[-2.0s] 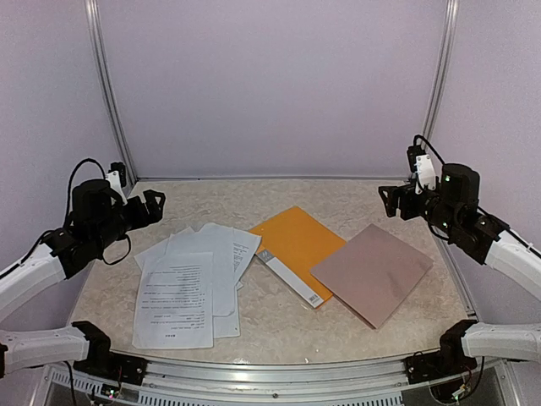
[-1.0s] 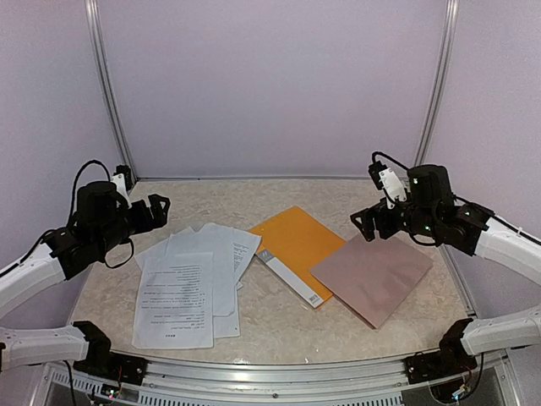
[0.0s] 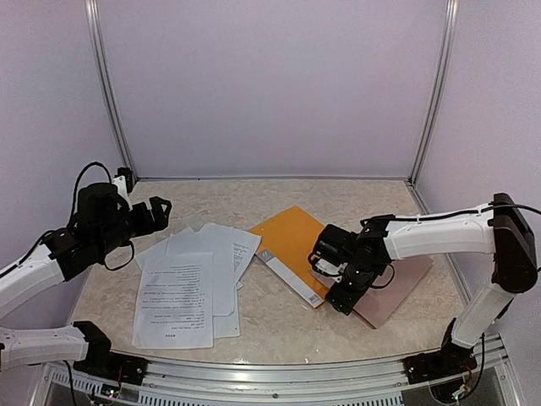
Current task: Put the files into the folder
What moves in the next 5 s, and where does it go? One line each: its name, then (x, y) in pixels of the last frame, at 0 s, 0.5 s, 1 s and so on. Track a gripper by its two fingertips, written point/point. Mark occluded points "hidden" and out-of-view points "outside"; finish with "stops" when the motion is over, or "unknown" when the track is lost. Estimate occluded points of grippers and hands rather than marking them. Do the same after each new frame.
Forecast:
pink folder with metal clip: (373, 273) (373, 273) (376, 269) (380, 264) (380, 264) (381, 264) (386, 257) (377, 246) (338, 244) (306, 239) (298, 233)
robot's left gripper: (139, 211)/(169, 203) (139, 210)/(168, 202) (141, 211)/(170, 202) (144, 212)/(173, 204) (146, 213)/(176, 205) (147, 212)/(176, 204) (147, 212)/(176, 204) (149, 214)/(179, 207) (154, 216)/(184, 210) (185, 228)/(213, 222) (235, 244)/(257, 232)
robot's right gripper: (336, 309)/(355, 286) (343, 309)/(357, 290) (349, 299)/(357, 289) (356, 284)/(358, 282) (347, 298)/(362, 279) (354, 298)/(366, 281) (363, 285)/(366, 281) (360, 265)/(360, 265) (318, 255)/(319, 254) (287, 253)/(288, 252) (296, 237)/(297, 237)

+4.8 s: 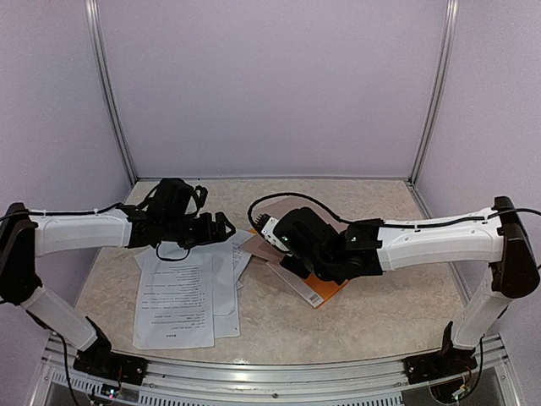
pink folder with metal clip: (298, 234) (299, 232) (300, 229) (295, 232) (292, 236) (293, 244) (289, 257) (286, 268) (294, 277) (299, 280) (299, 281)
robot's left gripper: (208, 236)/(234, 229) (246, 248)/(263, 236) (261, 237)/(261, 237) (243, 208)/(243, 208) (240, 226)/(240, 226) (235, 224)/(235, 224) (226, 229)/(226, 229) (204, 253)/(204, 253) (200, 260)/(203, 260) (202, 252)/(215, 255) (200, 252)/(213, 255)
robot's right gripper: (291, 242)/(292, 242) (297, 237)/(298, 236) (309, 232)/(310, 231) (345, 236)/(355, 233) (353, 243)/(383, 237) (324, 228)/(361, 217) (338, 236)/(368, 226) (303, 250)/(322, 237) (288, 253)/(299, 243) (296, 251)/(302, 245) (299, 257)/(303, 253)

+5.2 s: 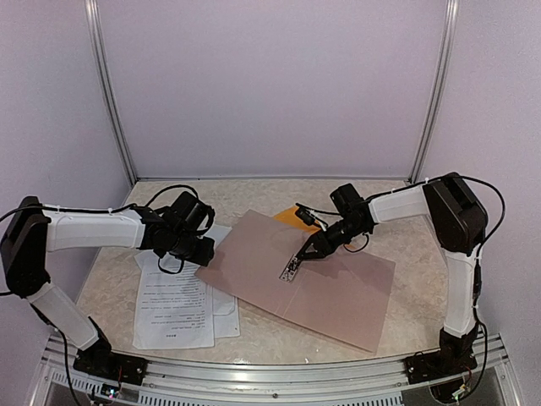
pink folder with metal clip: (299, 281) (298, 281) (296, 281) (295, 281) (295, 281) (295, 281) (300, 284) (307, 290) stops
robot's left gripper: (199, 251)/(212, 255) (203, 248)/(216, 252) (225, 245)/(237, 250) (266, 253)/(280, 262) (287, 263)/(301, 272) (283, 272)/(294, 279) (285, 274)/(291, 278) (285, 276)/(289, 279) stops
robot's right gripper: (299, 257)/(302, 254) (299, 256)/(301, 255) (301, 258)/(302, 258) (304, 251)/(305, 251) (313, 249)/(314, 249) (314, 250)/(315, 250) (313, 251)/(316, 251) (307, 257)/(311, 256) (300, 263)/(303, 263) stops

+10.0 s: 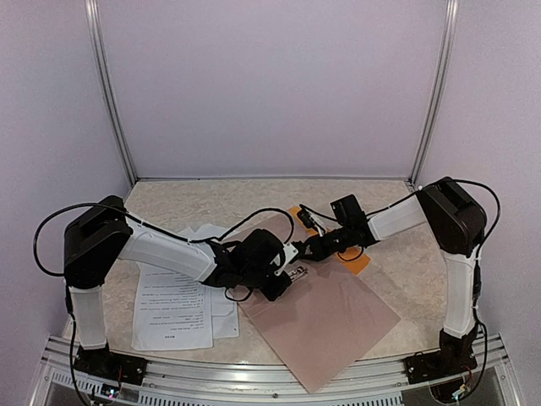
robot's right gripper: (296, 256)/(296, 255) (308, 269)/(314, 267) (306, 269)/(310, 269) stops

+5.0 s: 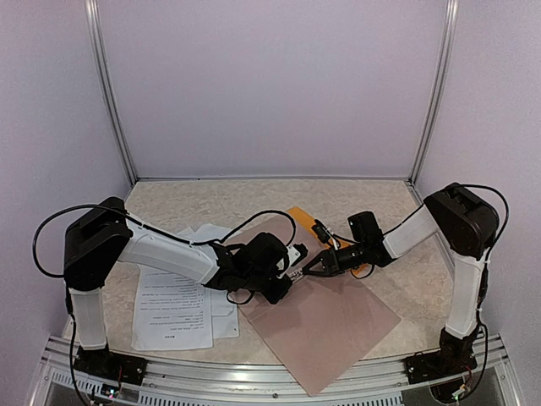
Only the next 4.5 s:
robot's right gripper: (305, 270)/(306, 271) (306, 270)/(306, 270) (305, 272)/(306, 272) (304, 272)/(304, 272) (303, 272)/(303, 272) (300, 271)/(300, 271) (299, 269)/(300, 269) (299, 270)/(299, 270) (298, 269)/(299, 268) (295, 267)/(295, 267)

